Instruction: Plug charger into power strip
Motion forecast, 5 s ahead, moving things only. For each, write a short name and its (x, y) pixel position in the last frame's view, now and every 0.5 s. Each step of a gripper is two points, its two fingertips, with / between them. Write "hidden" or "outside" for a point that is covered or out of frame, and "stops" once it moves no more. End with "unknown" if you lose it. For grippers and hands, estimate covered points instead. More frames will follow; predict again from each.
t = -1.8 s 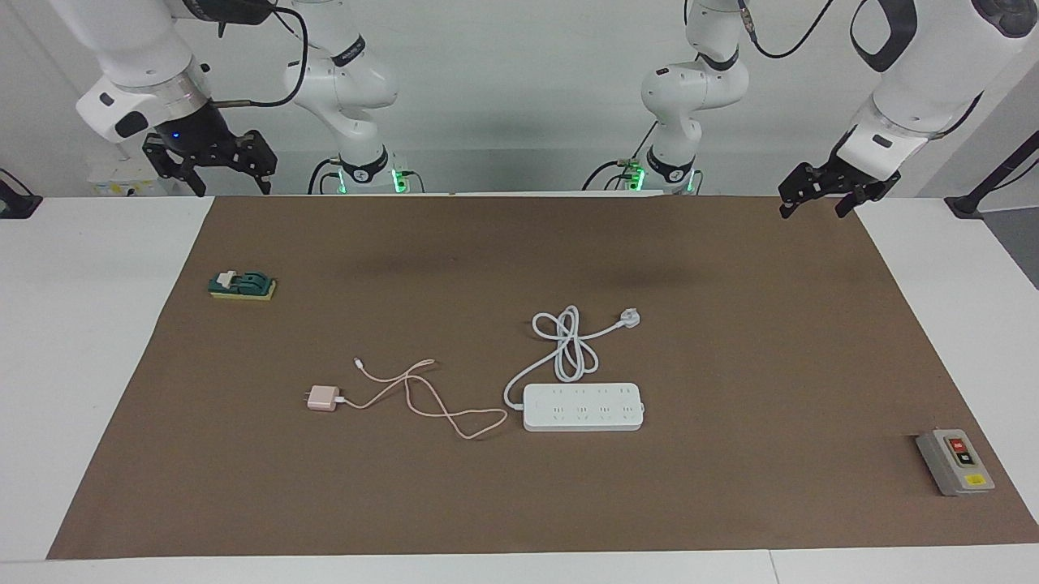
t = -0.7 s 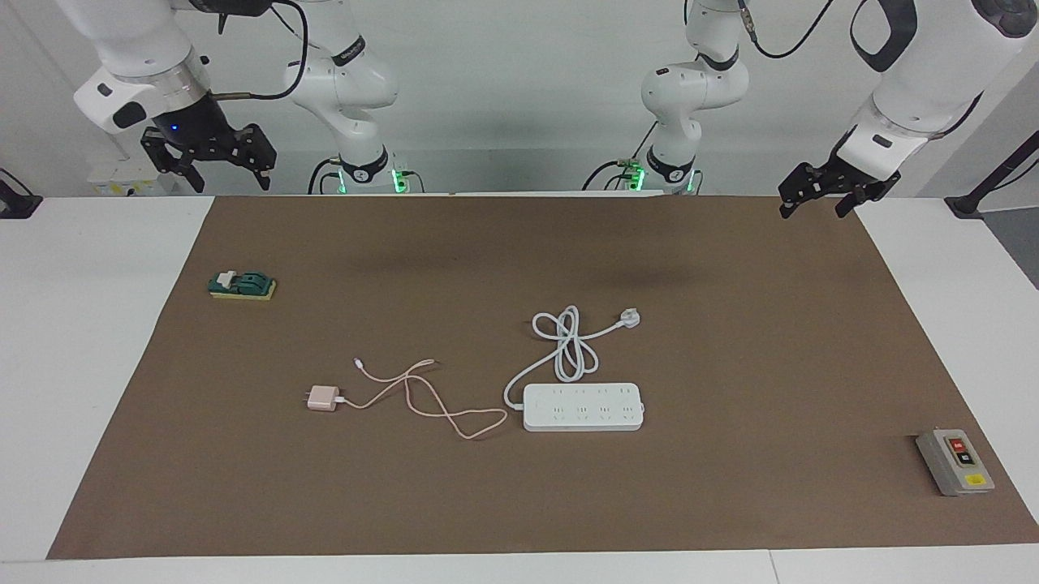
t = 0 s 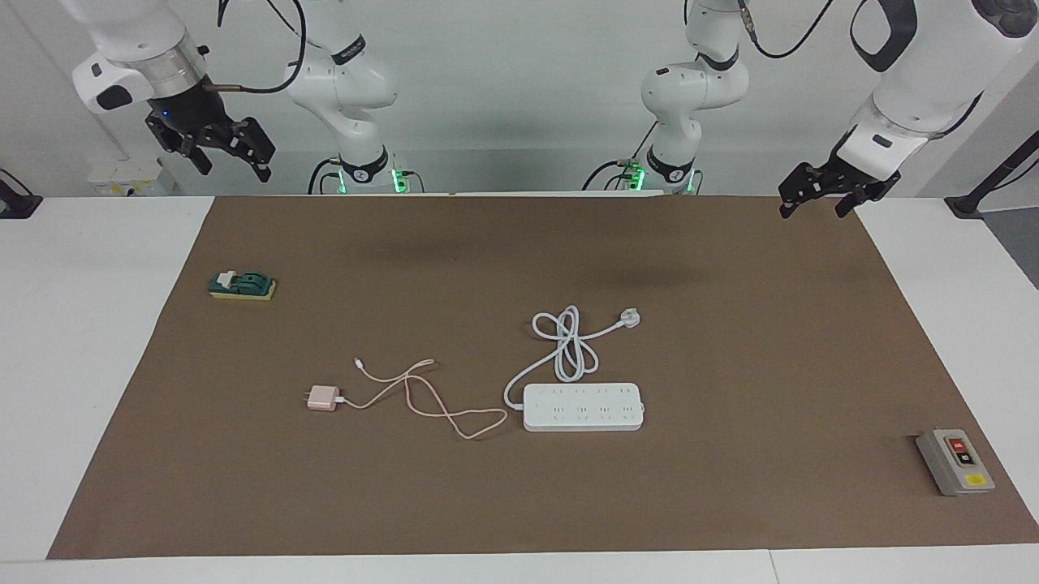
pink charger with cable: (323, 397) (323, 397) (323, 397) (323, 397) (323, 397) (323, 397) (323, 397) (323, 396) (323, 394) (323, 394) (355, 359)
robot's right gripper: (209, 171)/(264, 177) (250, 219)/(269, 248) (279, 292)/(279, 333) (301, 338)/(296, 380) (310, 359)/(305, 401) (318, 370)/(315, 411) (327, 375)/(324, 416) (327, 376)/(324, 416) (328, 390)/(327, 411) (331, 389)/(330, 410) (363, 349)/(364, 373)

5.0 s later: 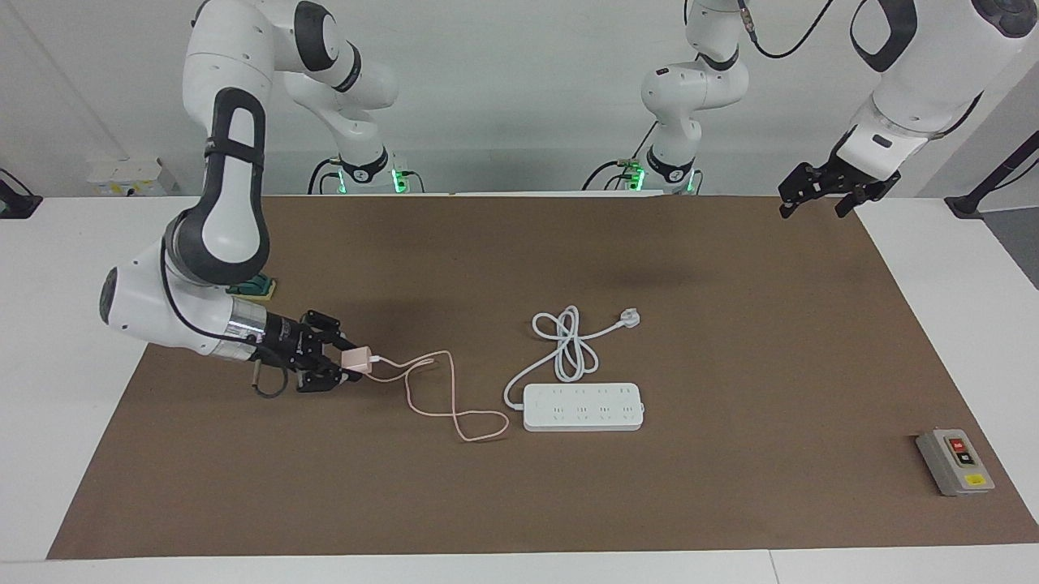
pink charger with cable: (356, 359) (472, 318) (567, 297) (581, 293) (591, 290) stops
robot's left gripper: (787, 213)/(838, 212) (787, 213)/(838, 212) (788, 213)/(839, 211) (766, 204)/(815, 208) (730, 231)/(763, 252) (711, 254)/(728, 277) (696, 282)/(699, 303) (645, 290)/(644, 312) (625, 276)/(622, 298) (608, 278)/(604, 301) (598, 276)/(595, 299)
robot's right gripper: (364, 349)/(365, 372) (473, 310)/(476, 336) (566, 290)/(570, 315) (588, 280)/(593, 304) stops

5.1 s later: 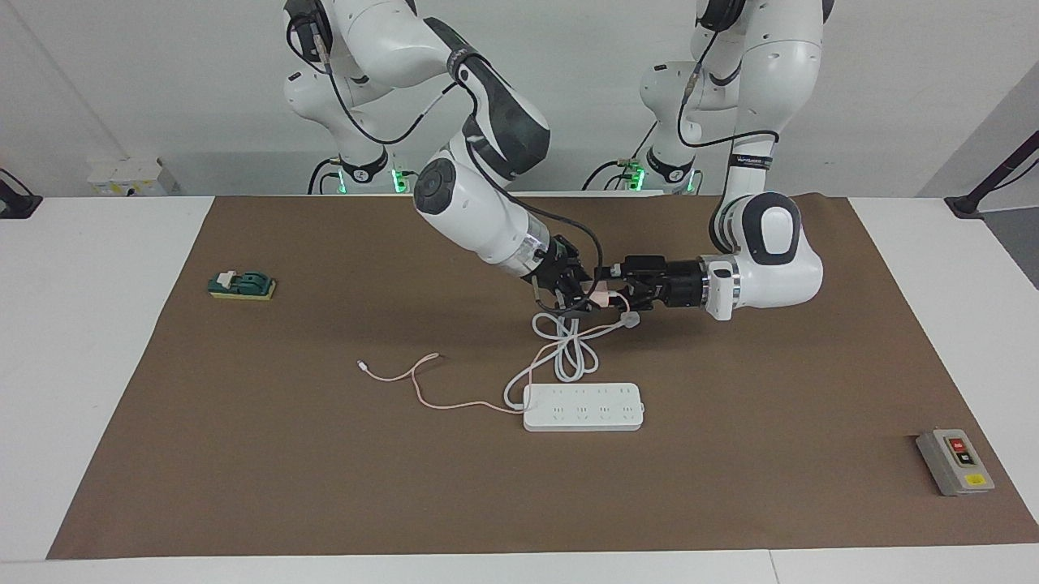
pink charger with cable: (596, 294) (597, 295) (602, 299) (653, 318) (672, 364) (674, 392) (646, 394) (641, 392) (633, 389) stops
robot's left gripper: (598, 275)/(594, 299) (591, 286)/(590, 294) (595, 287)/(596, 295) (649, 311)/(657, 321) (674, 370)/(686, 382) (675, 396)/(686, 409) (649, 388)/(657, 401) (646, 389)/(653, 401) (636, 386)/(642, 398) (632, 385)/(638, 397) (630, 378)/(636, 391)
robot's right gripper: (590, 285)/(594, 309) (590, 285)/(595, 308) (586, 283)/(591, 316) (525, 295)/(525, 342) (414, 279)/(440, 311) (302, 266)/(353, 273) (235, 218)/(295, 216) (241, 206)/(302, 204) (244, 208)/(304, 206) stops

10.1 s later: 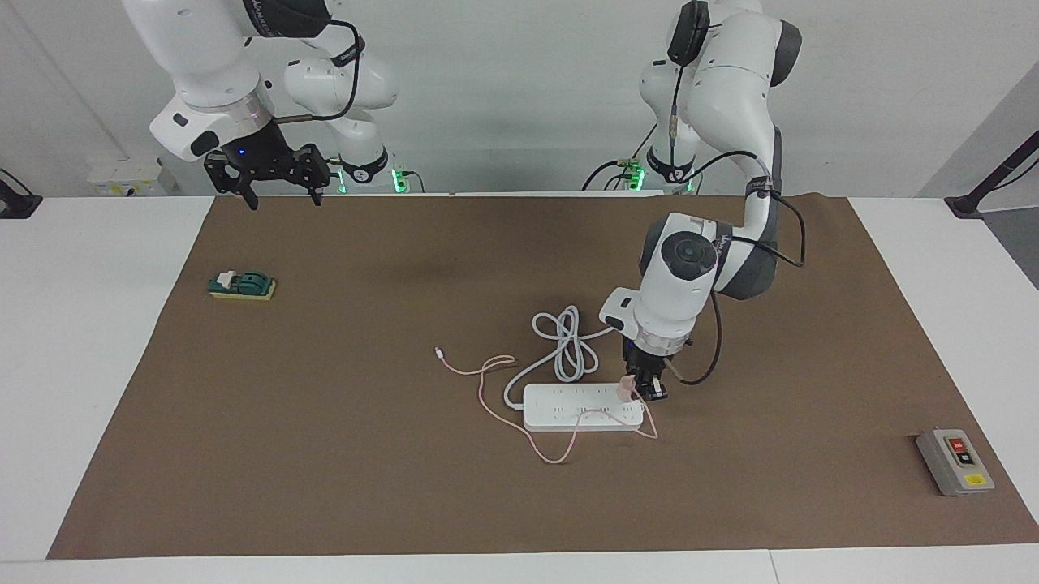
robot's left gripper: (631, 383)/(637, 396) (637, 384)/(642, 397) (632, 377)/(637, 390) (630, 376)/(635, 389) (630, 378)/(635, 391) (630, 378)/(635, 391) (630, 380)/(634, 393) (629, 381)/(633, 394) (629, 381)/(633, 394) (637, 370)/(648, 394) (693, 305)/(731, 346)

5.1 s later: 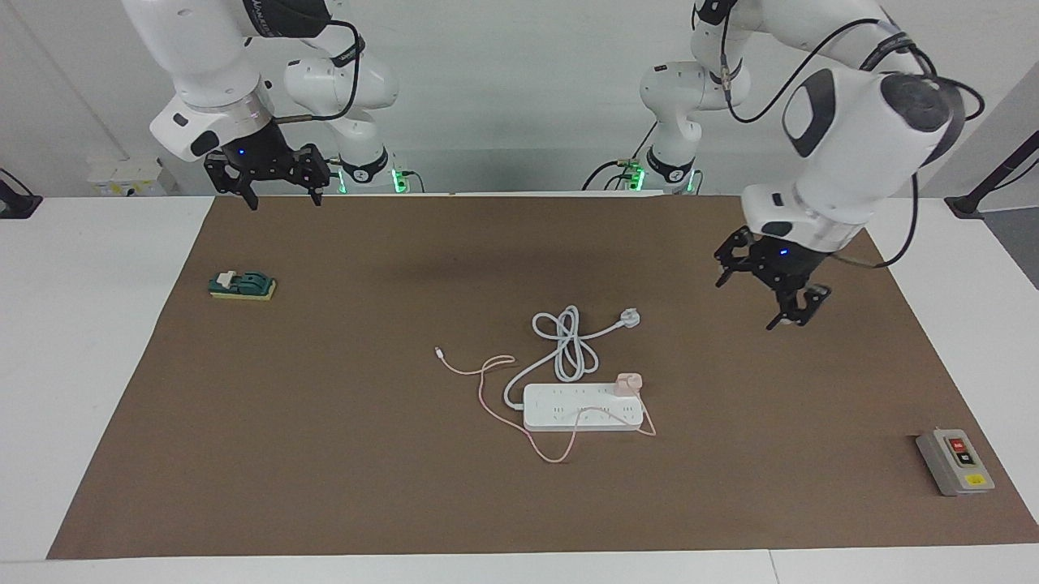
robot's left gripper: (723, 285)/(769, 323) (785, 229)/(841, 241) (797, 224)/(849, 224) (814, 222)/(863, 216) (819, 223)/(870, 213) (822, 225)/(874, 214) (810, 221)/(861, 210) (808, 222)/(859, 213) (809, 227)/(860, 218) (794, 229)/(847, 221) (797, 228)/(849, 220)

